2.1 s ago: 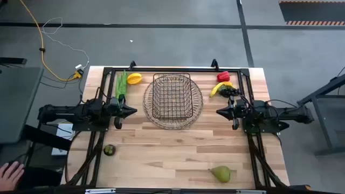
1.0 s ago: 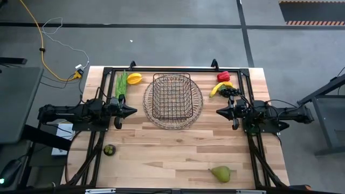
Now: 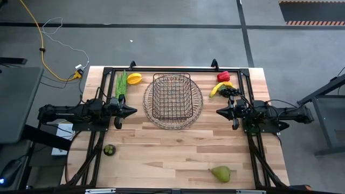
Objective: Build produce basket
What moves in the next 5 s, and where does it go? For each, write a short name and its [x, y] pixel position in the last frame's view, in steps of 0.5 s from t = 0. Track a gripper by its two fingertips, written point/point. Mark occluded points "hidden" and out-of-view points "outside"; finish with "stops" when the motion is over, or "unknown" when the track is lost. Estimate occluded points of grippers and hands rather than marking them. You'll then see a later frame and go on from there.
robot's right gripper: [216, 112]/[216, 111] [216, 112]/[216, 111] [216, 112]/[216, 111] [216, 112]/[216, 111] [217, 109]/[217, 108] [220, 89]/[222, 87] [213, 87]/[220, 86] [209, 88]/[218, 89] [211, 89]/[219, 91] [211, 88]/[219, 90] [214, 88]/[217, 89]

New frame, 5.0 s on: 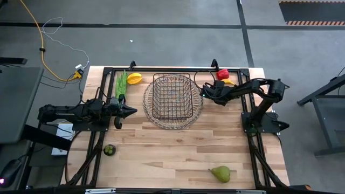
yellow banana: [221, 85] [215, 81] [209, 78] [199, 80] [199, 77] [187, 82] [174, 87] [164, 92] [165, 93] [171, 100] [171, 100]
red bell pepper: [223, 74] [219, 79] [215, 84] [211, 90] stops
robot's left gripper: [137, 111]/[137, 111] [137, 111]/[137, 111] [137, 111]/[137, 111] [137, 109]/[137, 109] [138, 95]/[139, 99] [143, 84]/[145, 91] stops
robot's right gripper: [214, 88]/[217, 89] [211, 83]/[215, 83] [206, 88]/[208, 86] [200, 91]/[202, 88] [200, 88]/[202, 85] [182, 89]/[184, 86] [169, 99]/[170, 97] [166, 100]/[168, 98] [165, 100]/[168, 97] [165, 96]/[169, 90] [177, 92]/[181, 85]

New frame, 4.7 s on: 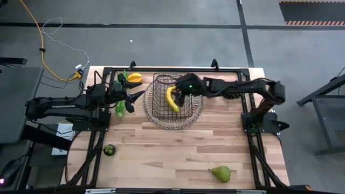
yellow banana: [171, 100] [171, 100] [170, 100] [170, 100] [169, 100] [163, 103] stops
robot's right gripper: [172, 93]/[176, 86] [176, 92]/[178, 86] [175, 92]/[175, 91] [175, 97]/[175, 96] [170, 98]/[170, 98] [164, 100]/[164, 100] [171, 91]/[171, 91] [171, 86]/[171, 86] [188, 86]/[188, 86] [192, 86]/[192, 86] [192, 85]/[192, 85]

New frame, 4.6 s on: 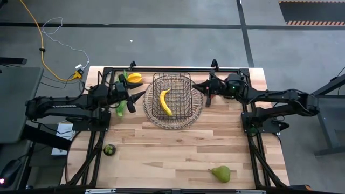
green leafy vegetable: [121, 93] [121, 93] [121, 93] [121, 93] [121, 93] [121, 93] [121, 93] [120, 88] [132, 74] [159, 70] [179, 72]
robot's left gripper: [144, 84]/[146, 91] [144, 82]/[149, 90] [128, 83]/[137, 89] [117, 95]/[127, 98] [115, 103]/[125, 106] [118, 103]/[127, 107] [119, 104]/[124, 106] [115, 100]/[119, 102] [130, 85]/[135, 87] [165, 82]/[168, 85] [176, 87]/[180, 90]
robot's right gripper: [192, 86]/[192, 86] [192, 85]/[192, 85] [192, 85]/[192, 85] [193, 84]/[193, 84] [193, 84]/[193, 84] [193, 84]/[193, 84] [193, 84]/[193, 84] [193, 84]/[193, 84] [193, 84]/[193, 84] [191, 90]/[191, 90] [190, 99]/[190, 99]

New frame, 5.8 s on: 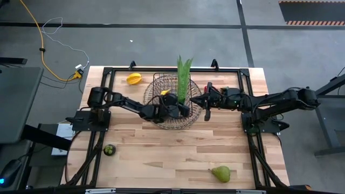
green leafy vegetable: [183, 84] [184, 86] [185, 87] [186, 88] [186, 88] [187, 88] [187, 88] [186, 88] [181, 91] stops
robot's left gripper: [181, 96]/[185, 98] [181, 99]/[186, 101] [182, 100]/[187, 103] [181, 100]/[187, 103] [181, 100]/[187, 104] [181, 100]/[187, 104] [181, 99]/[187, 105] [180, 99]/[188, 105] [178, 97]/[186, 104] [180, 97]/[188, 104] [179, 95]/[187, 101]

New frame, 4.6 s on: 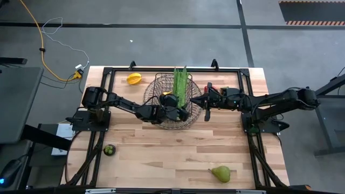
robot's left gripper: [179, 96]/[187, 102] [179, 95]/[188, 101] [180, 96]/[188, 102] [179, 90]/[188, 97] [158, 97]/[163, 107] [146, 103]/[148, 115] [145, 100]/[147, 112] [144, 99]/[148, 110] [134, 73]/[142, 79] [132, 70]/[140, 75] [131, 72]/[137, 79]

